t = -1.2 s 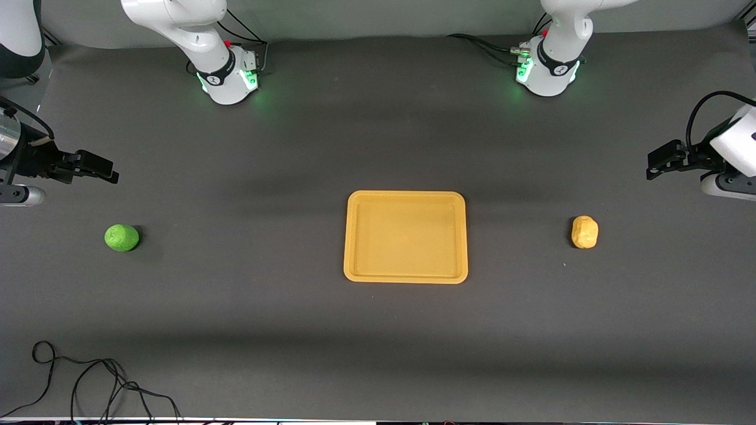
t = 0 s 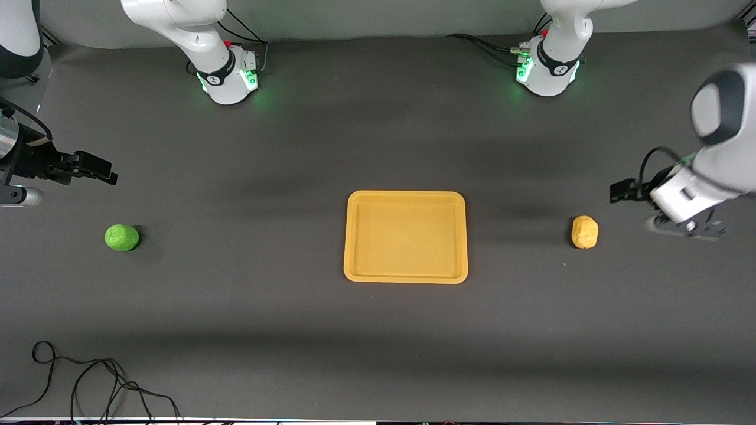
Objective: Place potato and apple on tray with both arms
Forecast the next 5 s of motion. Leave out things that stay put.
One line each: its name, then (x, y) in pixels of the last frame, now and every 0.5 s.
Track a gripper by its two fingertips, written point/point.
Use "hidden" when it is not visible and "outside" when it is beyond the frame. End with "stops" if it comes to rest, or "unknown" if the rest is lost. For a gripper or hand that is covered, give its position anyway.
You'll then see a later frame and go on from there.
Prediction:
yellow potato: (585, 231) (585, 231) (585, 231) (578, 235) (498, 232) (451, 237) (446, 242) stops
green apple: (121, 237) (121, 237) (121, 237) (121, 237) (121, 237) (121, 237) (119, 239) (116, 243) (61, 240) (108, 229) (205, 231)
robot's left gripper: (611, 201)/(652, 207) (584, 214)/(615, 219) (574, 225)/(600, 229) (575, 229)/(595, 231) (483, 233)/(505, 231) (435, 236)/(454, 233) (436, 242)/(456, 239) (434, 245)/(465, 240) (508, 221)/(548, 214) (571, 181)/(617, 183) (618, 164)/(665, 167)
robot's right gripper: (74, 180)/(115, 180) (72, 181)/(114, 181) (76, 188)/(117, 188) (12, 197)/(53, 193) (22, 203)/(60, 199) (75, 232)/(106, 226) (106, 241)/(134, 236) (114, 245)/(134, 241) (55, 246)/(80, 238) (88, 233)/(117, 225) (262, 204)/(293, 205)

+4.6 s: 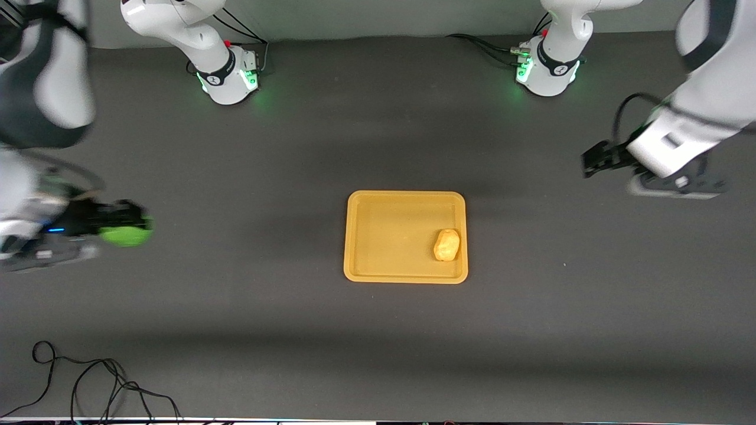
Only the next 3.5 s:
green apple: (124, 228) (227, 232) (330, 236) (405, 240) stops
robot's left gripper: (588, 173)/(635, 175) (616, 165)/(662, 168) (635, 166)/(681, 170) (661, 207)/(708, 210) (685, 207)/(736, 207) (663, 185)/(713, 188) (665, 181)/(715, 185) (679, 185)/(733, 188)
robot's right gripper: (115, 231)/(146, 225) (303, 195)/(334, 197) (392, 208)/(418, 212) (394, 236)/(417, 240) (390, 239)/(421, 245) (357, 203)/(396, 212) (247, 180)/(292, 186) (96, 190)/(138, 192)

